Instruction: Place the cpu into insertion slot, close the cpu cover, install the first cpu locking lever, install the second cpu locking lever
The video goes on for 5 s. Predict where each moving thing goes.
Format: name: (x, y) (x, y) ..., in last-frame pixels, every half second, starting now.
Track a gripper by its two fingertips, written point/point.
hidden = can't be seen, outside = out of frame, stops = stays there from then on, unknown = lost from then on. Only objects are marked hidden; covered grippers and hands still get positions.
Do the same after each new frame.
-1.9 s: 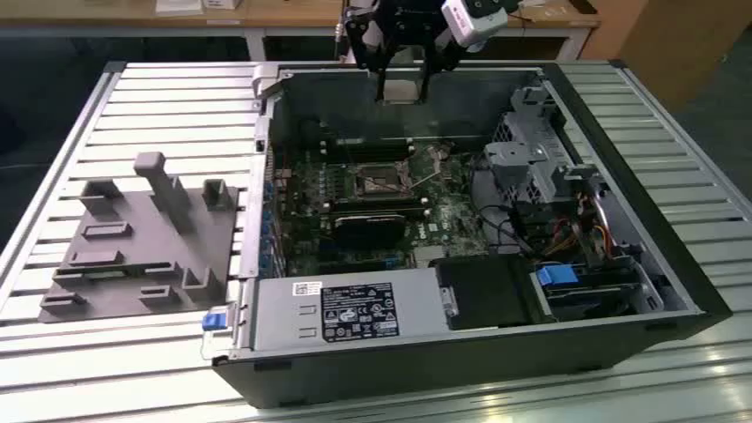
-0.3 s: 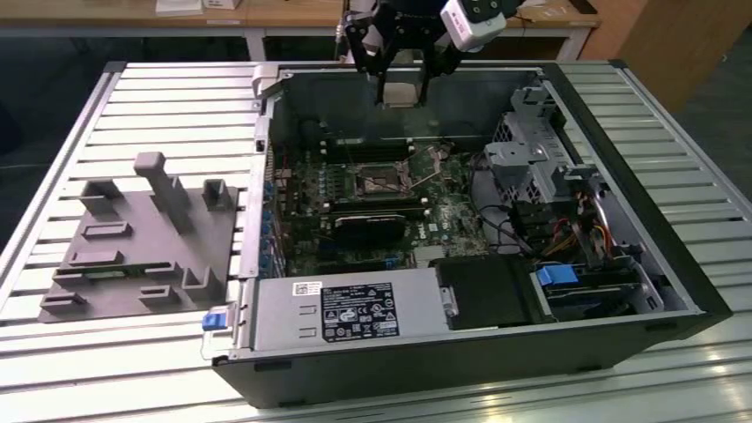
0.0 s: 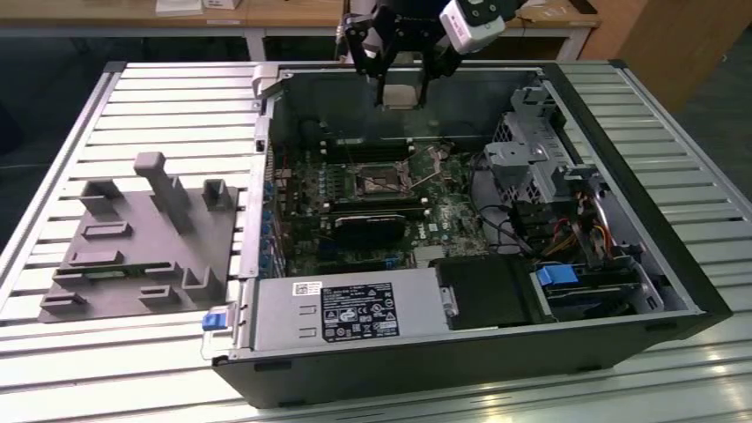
silver CPU chip: (399, 96) (399, 102) (398, 107) (397, 112) (396, 116) (396, 121) (395, 126) (394, 132) (394, 134) stops
gripper: (416, 112)/(383, 111) (415, 116)/(382, 116) (414, 120)/(381, 121) (413, 124)/(380, 124) (411, 129)/(380, 129) (411, 134)/(379, 134) (410, 138)/(379, 138) (409, 142)/(378, 142) (408, 145)/(378, 145) stops

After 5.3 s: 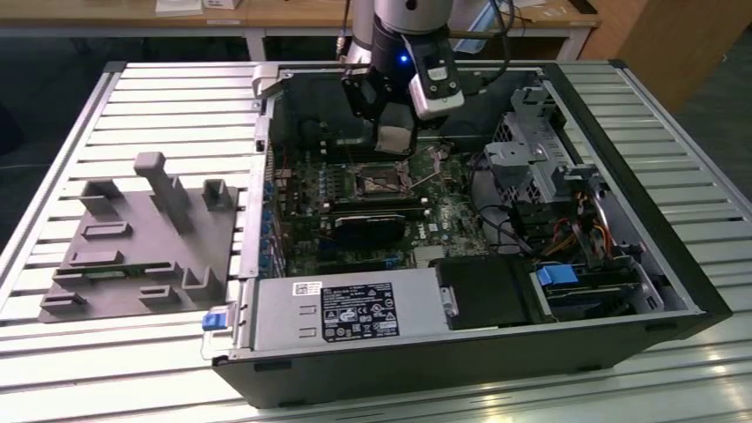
gripper: (410, 152)/(379, 147) (410, 154)/(380, 147) (410, 156)/(382, 147) (411, 158)/(383, 147) (411, 159)/(384, 147) (411, 161)/(386, 147) (411, 163)/(387, 147) (411, 164)/(389, 147) stops

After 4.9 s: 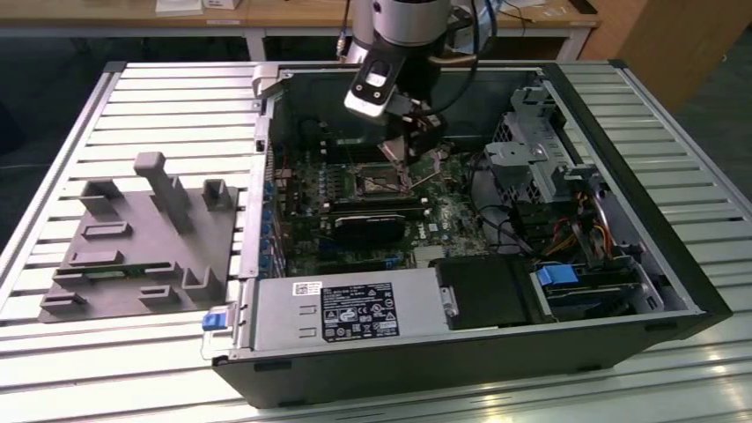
silver CPU chip: (396, 149) (397, 151) (397, 152) (397, 154) (396, 155) (394, 157) (393, 158) (391, 160) (390, 162) stops
gripper: (410, 169)/(393, 149) (409, 171)/(395, 150) (408, 173)/(397, 152) (407, 176)/(398, 154) (404, 177)/(397, 155) (401, 178)/(394, 156) (398, 179)/(392, 157) (396, 180)/(391, 158) (394, 182)/(389, 160) stops

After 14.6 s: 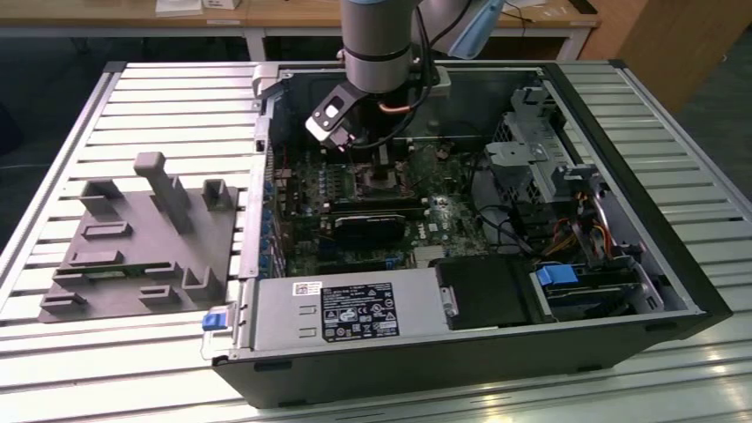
gripper: (381, 185)/(379, 177) (380, 181)/(380, 181) (380, 181)/(380, 180) (382, 180)/(382, 180) (383, 178)/(383, 178) (383, 173)/(383, 173) (384, 168)/(384, 168) stops

